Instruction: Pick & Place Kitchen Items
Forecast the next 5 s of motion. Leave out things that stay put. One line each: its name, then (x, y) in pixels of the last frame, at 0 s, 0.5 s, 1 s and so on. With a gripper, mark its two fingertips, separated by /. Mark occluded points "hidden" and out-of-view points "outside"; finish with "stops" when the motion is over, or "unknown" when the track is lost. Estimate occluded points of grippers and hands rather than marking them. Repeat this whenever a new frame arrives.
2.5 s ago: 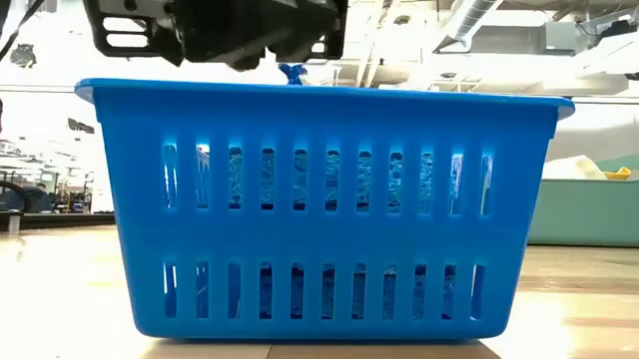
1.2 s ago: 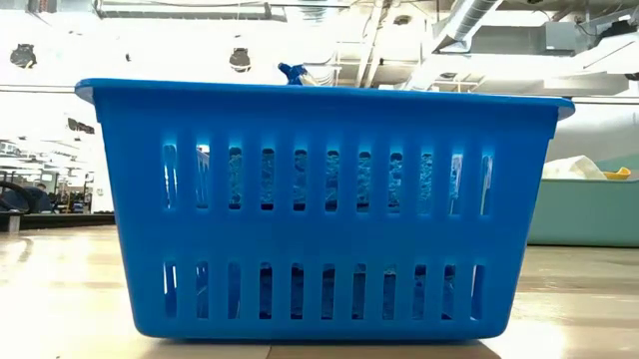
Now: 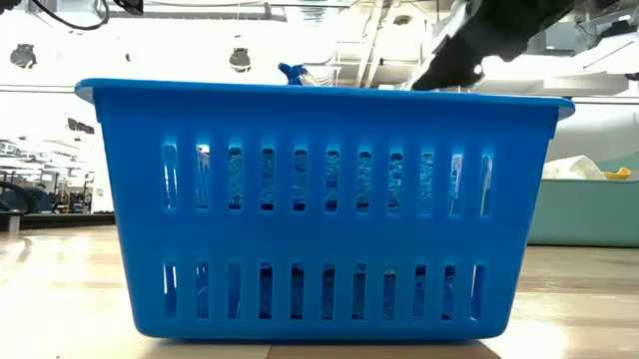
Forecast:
mint green bin: (574, 204) (571, 187) (569, 176) (569, 192) (569, 202) (561, 201) (559, 201) (555, 201) (549, 200) (541, 199) (541, 199)
right gripper: (409, 90)/(419, 94) (434, 129)/(447, 132) (452, 154)/(467, 158) (439, 128)/(453, 133) (457, 127)/(469, 130) (484, 165)/(496, 167) (566, 205)/(579, 208) (566, 212)/(578, 215) (546, 209)/(556, 212) (521, 194)/(531, 195) (504, 150)/(529, 155)

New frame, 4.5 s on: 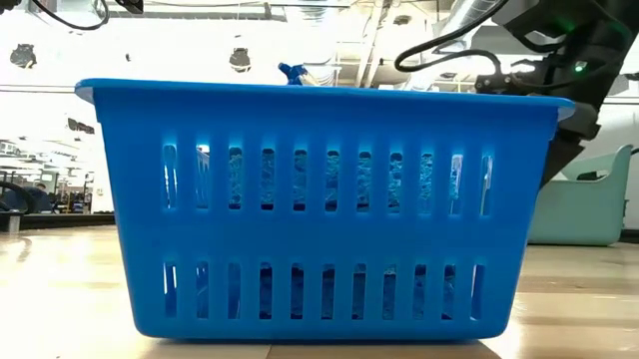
blue sponge: hidden hidden hidden hidden hidden hidden hidden hidden hidden (424, 128) (392, 48)
right gripper: (521, 194)/(531, 195) (504, 150)/(529, 155) (462, 90)/(509, 135) (456, 152)/(530, 184) (450, 161)/(514, 186) (445, 179)/(509, 200) (444, 189)/(494, 204) (464, 175)/(494, 184) (449, 125)/(464, 130) (449, 108)/(461, 108) (439, 0)/(451, 3)

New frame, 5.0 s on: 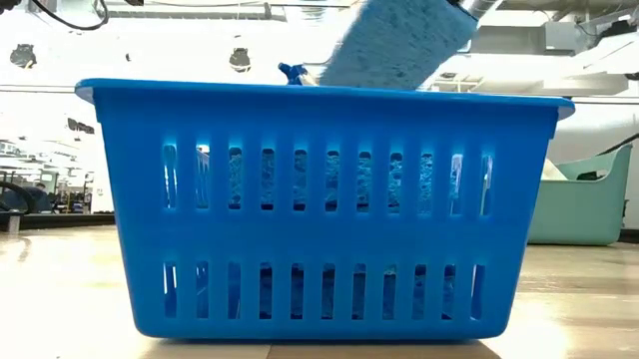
blue sponge: (392, 48) (357, 15) (331, 18) (291, 6) (308, 23) (324, 39) (335, 82) (341, 90) (356, 102) (345, 113) (328, 123)
blue slotted basket: (323, 207) (323, 207) (323, 207) (323, 207) (323, 207) (323, 207) (323, 207) (323, 207) (323, 207) (316, 207) (307, 206)
right gripper: (439, 0)/(451, 3) outside outside outside outside outside (369, 20)/(384, 24) (371, 26)/(387, 29) (387, 40)/(403, 44) (398, 42)/(400, 39) (406, 40)/(391, 28)

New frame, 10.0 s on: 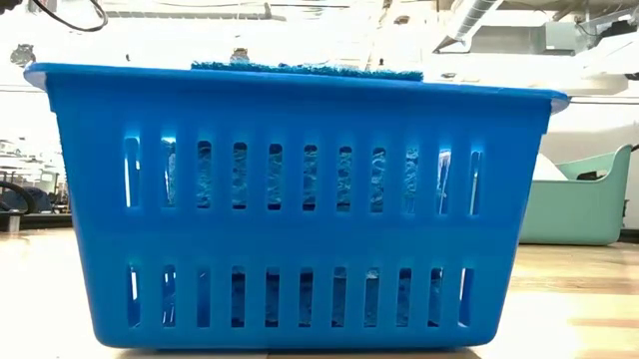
right gripper: outside outside outside outside outside (452, 14)/(486, 57) (470, 40)/(495, 69) (488, 67)/(504, 81) (503, 82)/(512, 88) (511, 82)/(519, 88) (511, 82)/(519, 88)

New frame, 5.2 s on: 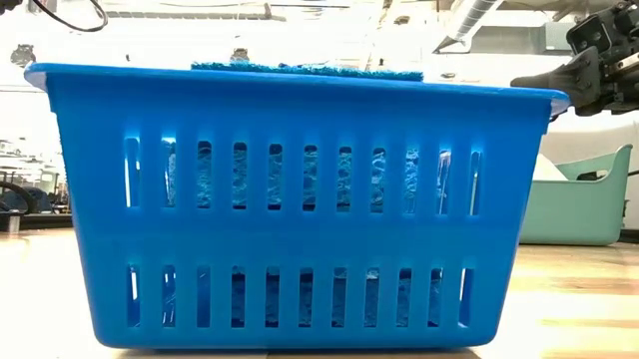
left gripper: outside outside outside (160, 39)/(166, 52) (158, 63)/(166, 72) (145, 53)/(157, 65) (136, 45)/(152, 59) (139, 62)/(153, 74) (132, 91)/(147, 102) (130, 99)/(146, 109) (130, 101)/(146, 111)

